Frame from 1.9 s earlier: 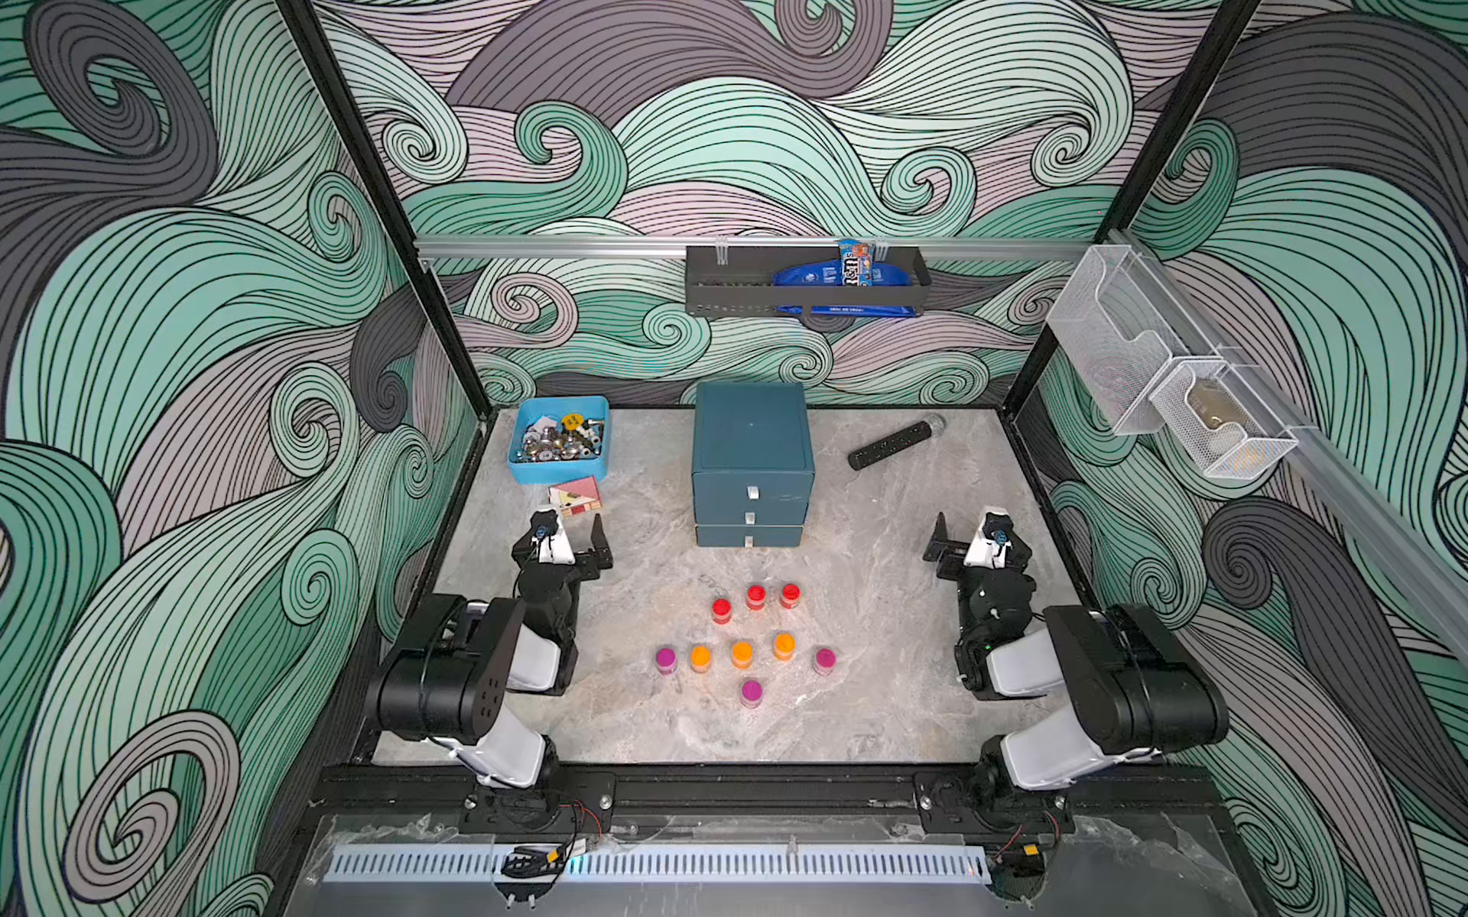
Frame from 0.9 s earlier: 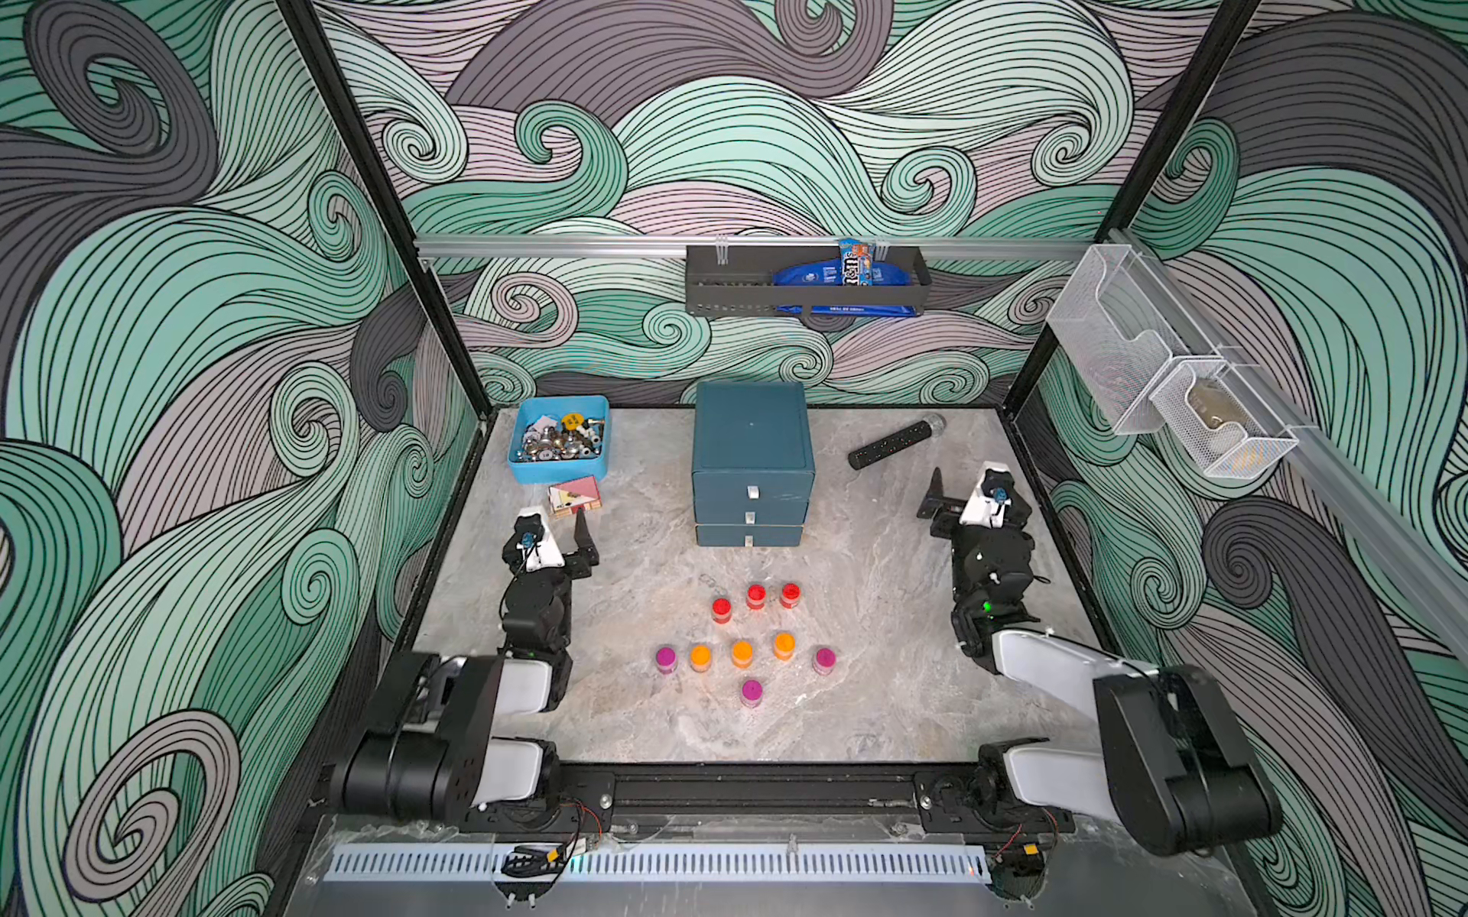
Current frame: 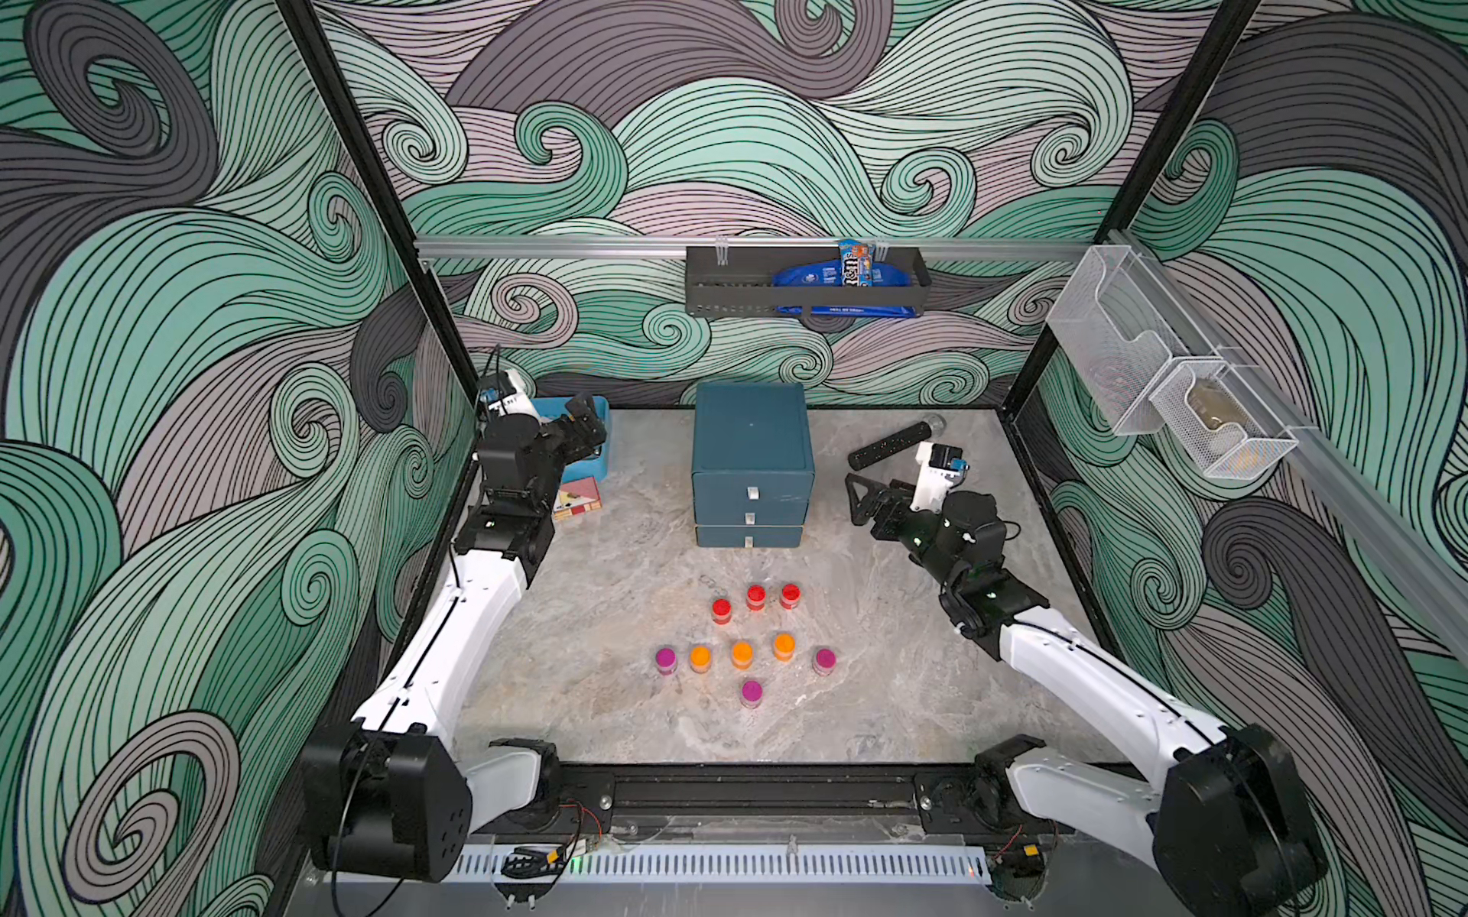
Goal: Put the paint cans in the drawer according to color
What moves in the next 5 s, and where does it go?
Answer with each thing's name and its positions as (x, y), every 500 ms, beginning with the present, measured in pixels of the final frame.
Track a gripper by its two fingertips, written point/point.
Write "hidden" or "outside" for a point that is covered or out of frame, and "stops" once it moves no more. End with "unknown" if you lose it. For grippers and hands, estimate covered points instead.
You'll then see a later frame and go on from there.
left gripper: (573, 403)/(601, 422) (649, 415)/(674, 413) (679, 452)/(693, 433) (685, 463)/(700, 446) (691, 473)/(708, 456) (696, 477)/(715, 459) stops
right gripper: (846, 477)/(895, 484) (787, 497)/(821, 500) (745, 507)/(773, 502) (744, 495)/(767, 491) (748, 486)/(764, 484) (756, 488)/(765, 488) (758, 498)/(767, 498) (760, 512)/(769, 511) (761, 530)/(772, 526) (760, 541)/(778, 533) (767, 556)/(793, 546)

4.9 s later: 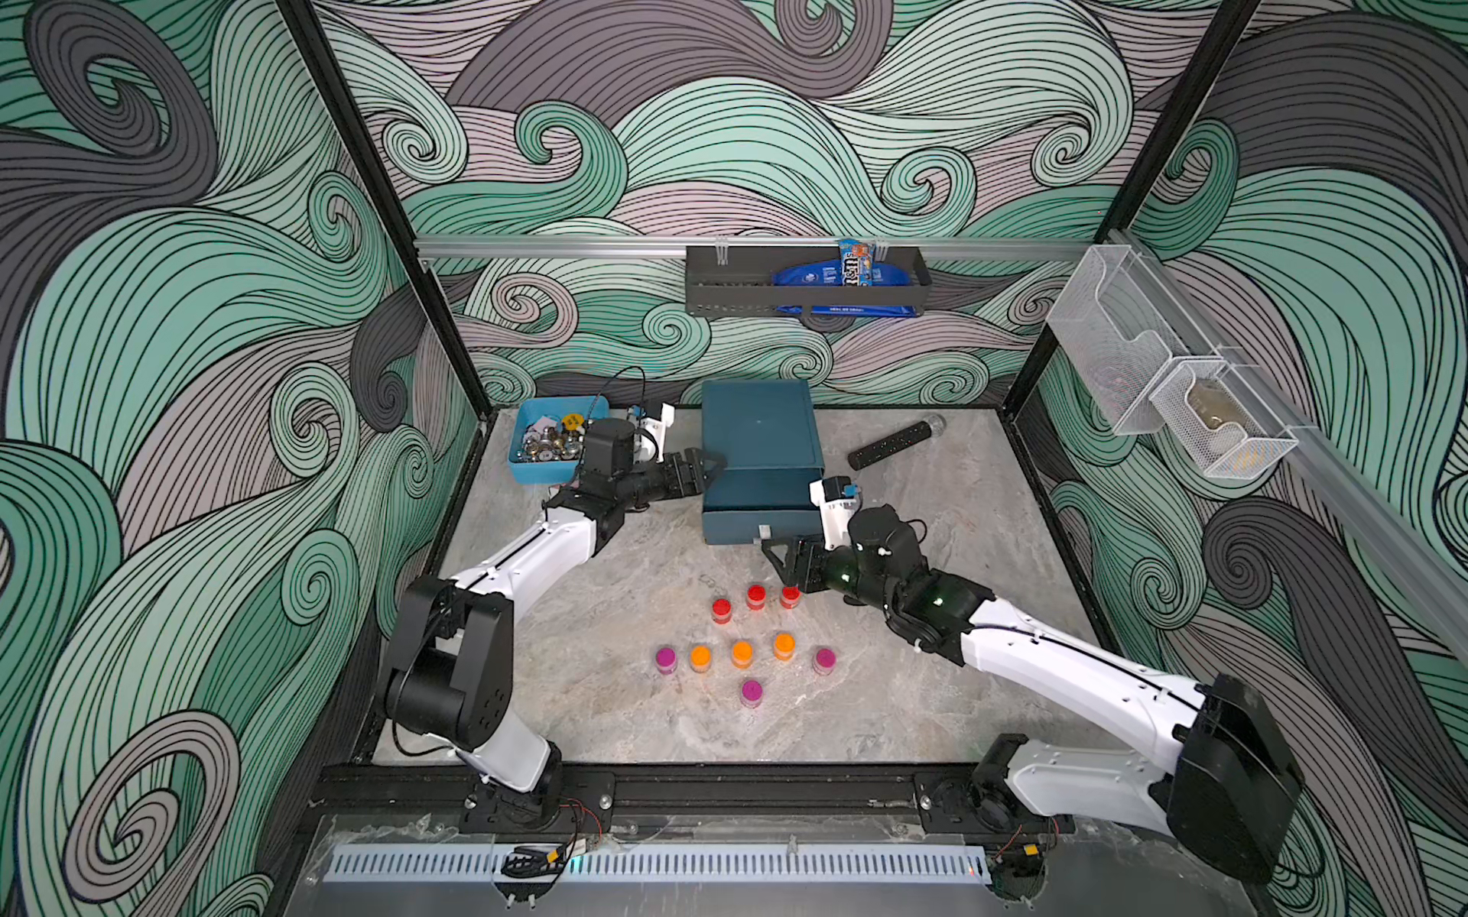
purple paint can: (823, 658) (823, 658) (823, 658) (823, 658) hidden hidden hidden hidden (799, 519) (799, 482) hidden
right gripper: (762, 548)/(789, 539) (788, 586)/(808, 575) (804, 620)/(823, 605) (811, 645)/(829, 630) (811, 660)/(830, 646) (810, 665)/(829, 652) (806, 644)/(824, 633) (797, 592)/(815, 580) (791, 527)/(809, 515) (790, 490)/(806, 476) (789, 499)/(805, 487)

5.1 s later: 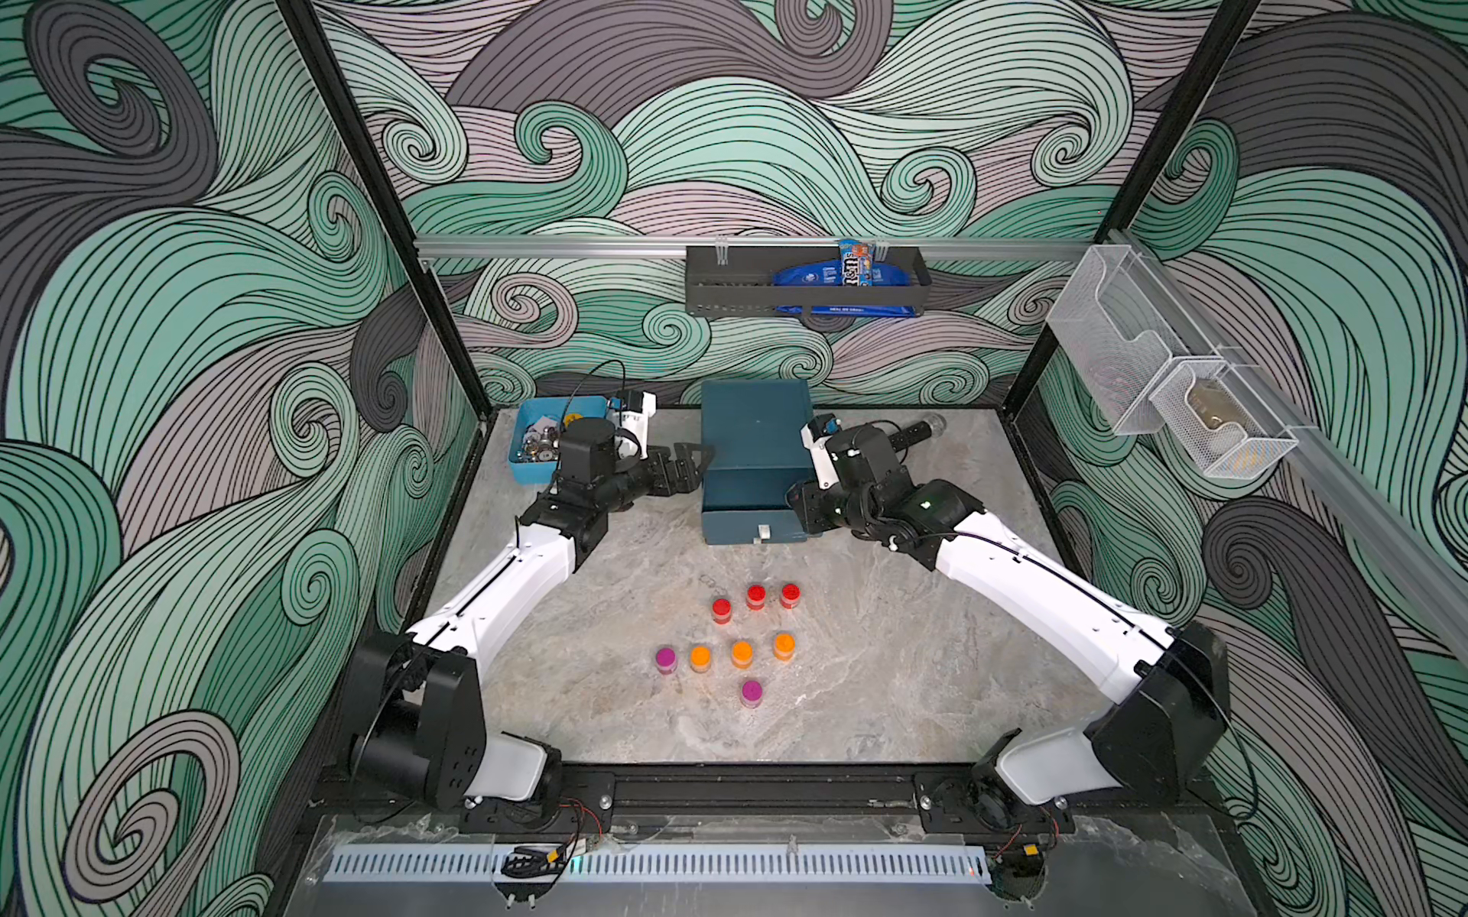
purple paint can: (750, 690) (750, 690) (750, 690) (750, 690) hidden hidden hidden (716, 642) (716, 642) hidden hidden
right gripper: (789, 502)/(805, 491) (783, 507)/(804, 491) (775, 509)/(796, 491) (736, 619)/(759, 603) (745, 699)/(764, 681) (740, 705)/(758, 687) (737, 693)/(753, 679) (738, 664)/(754, 648) (715, 645)/(734, 629) stops

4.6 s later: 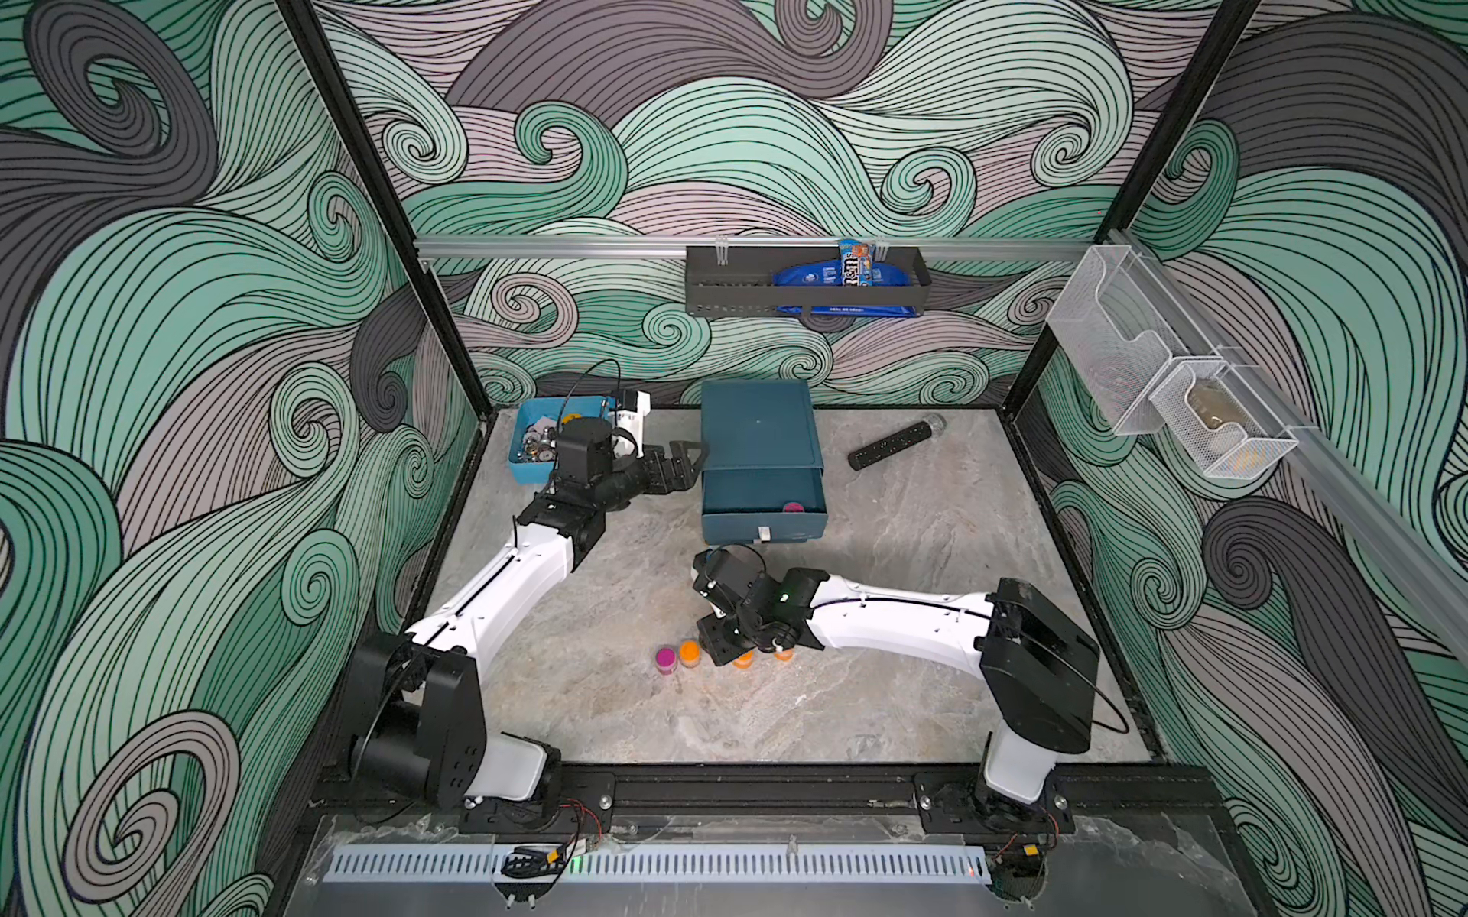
right gripper: (704, 646)/(727, 635) (703, 646)/(726, 636) (702, 646)/(725, 637) (703, 644)/(723, 634) (707, 637)/(725, 626) (707, 612)/(727, 598) (697, 660)/(720, 646) (698, 666)/(721, 653) (696, 663)/(718, 651) (697, 663)/(718, 651) (699, 646)/(717, 635)

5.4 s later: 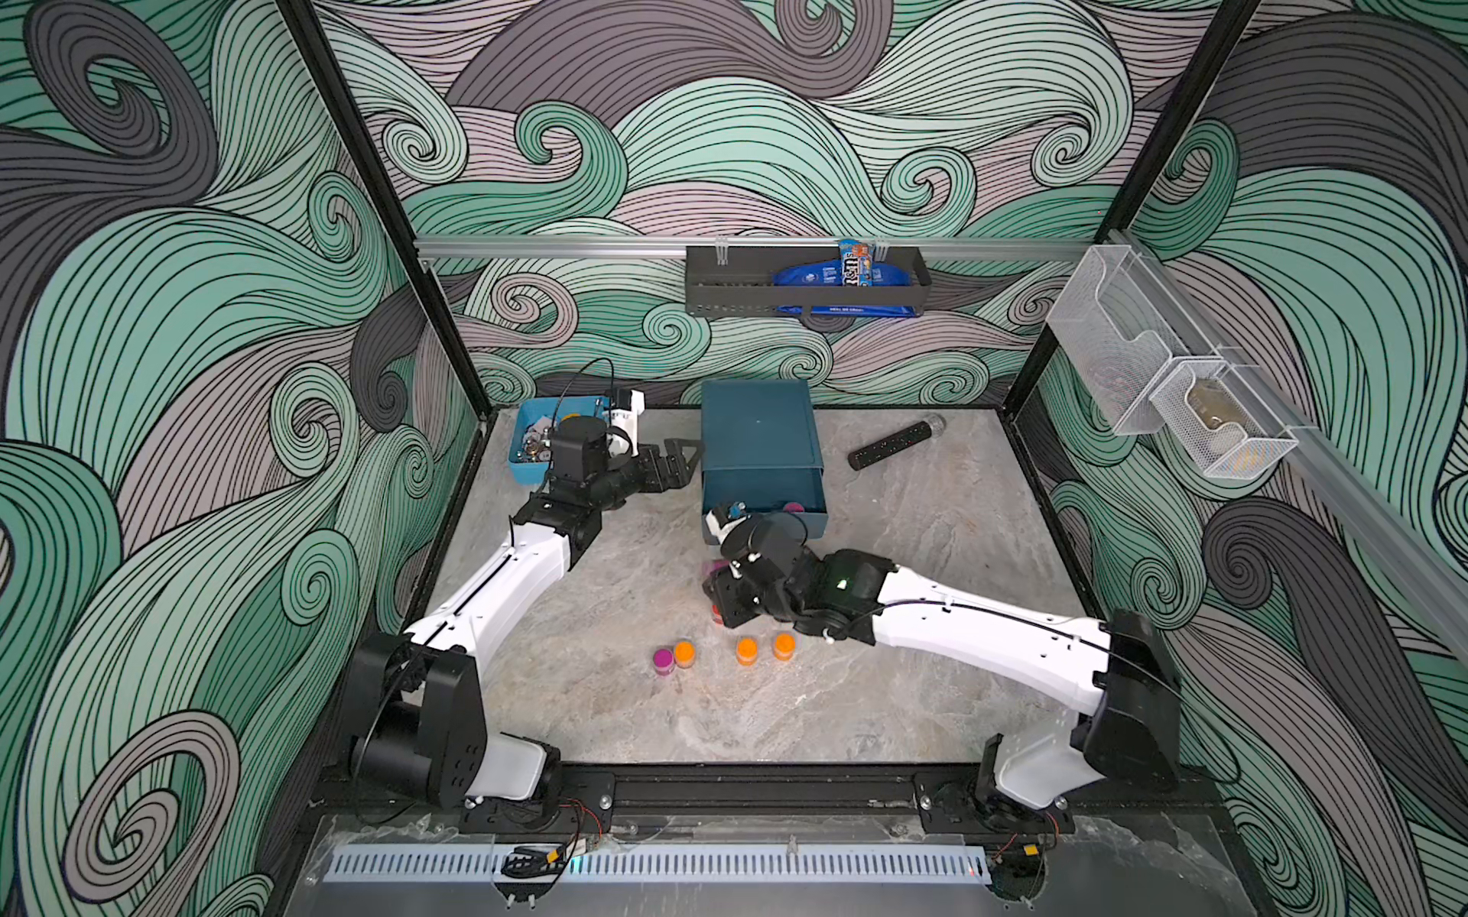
purple paint can: (718, 571) (719, 493) (720, 431) (720, 431) (720, 431) (720, 431) (720, 431) hidden (755, 452) (757, 485) (759, 497)
right gripper: (707, 582)/(725, 569) (738, 540)/(755, 527) (761, 496)/(777, 482) (749, 442)/(760, 425) (722, 434)/(733, 414) (719, 438)/(731, 418) (716, 441)/(728, 423) (720, 441)/(732, 424) (736, 453)/(751, 436) (750, 492)/(766, 478) (752, 504)/(768, 490)

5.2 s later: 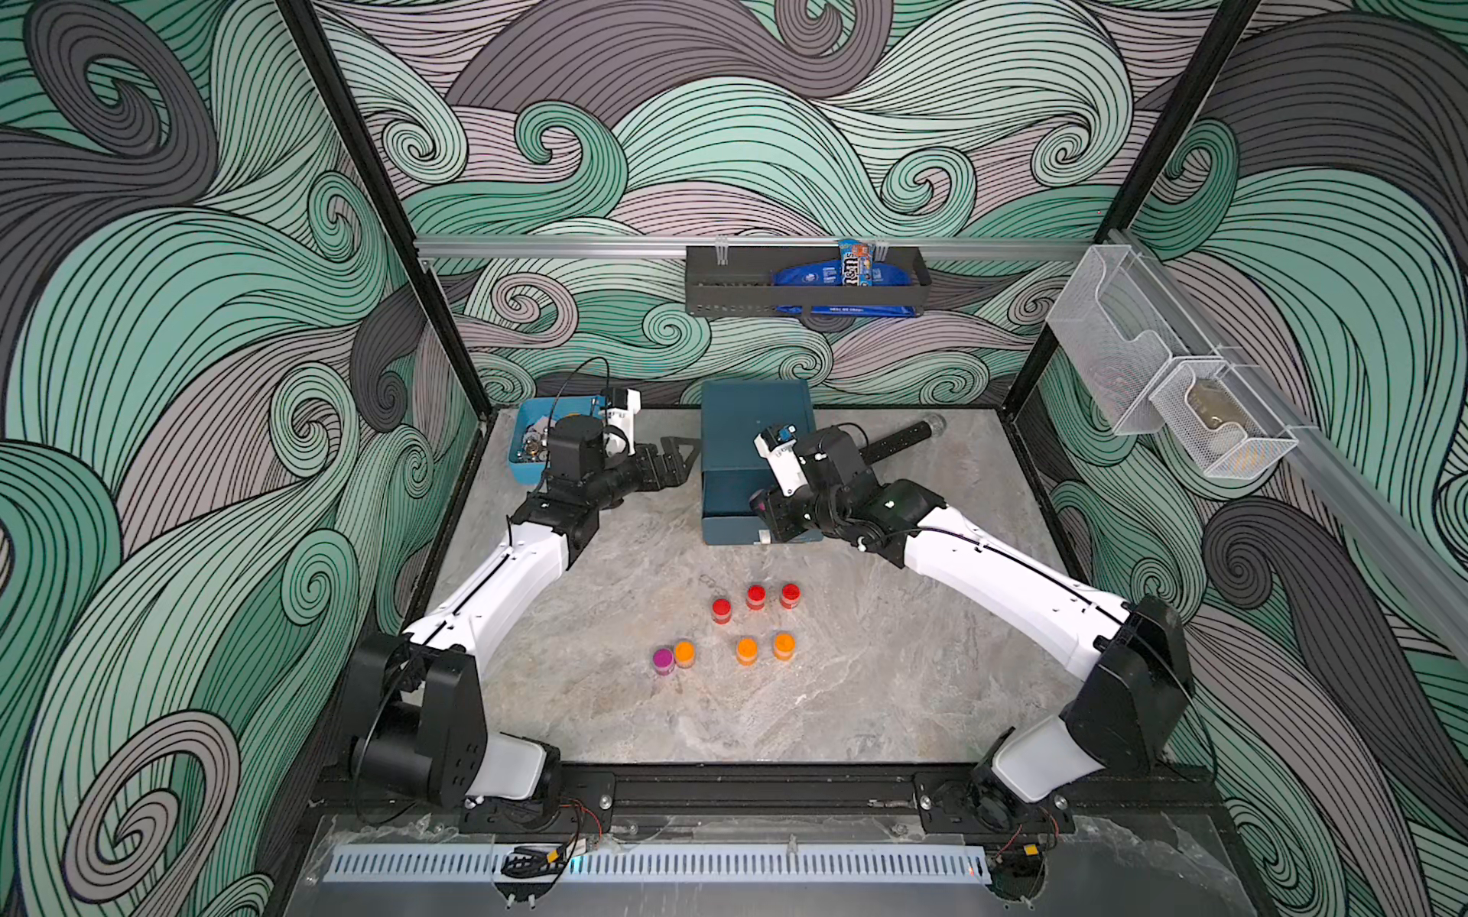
right gripper: (752, 509)/(768, 495) (748, 518)/(766, 497) (716, 552)/(739, 531) (667, 626)/(691, 609) (655, 667)/(679, 651) (647, 674)/(672, 658) (649, 676)/(672, 660) (649, 674)/(670, 660) (651, 672)/(670, 660) (648, 660)/(666, 648) (645, 649)/(663, 635)

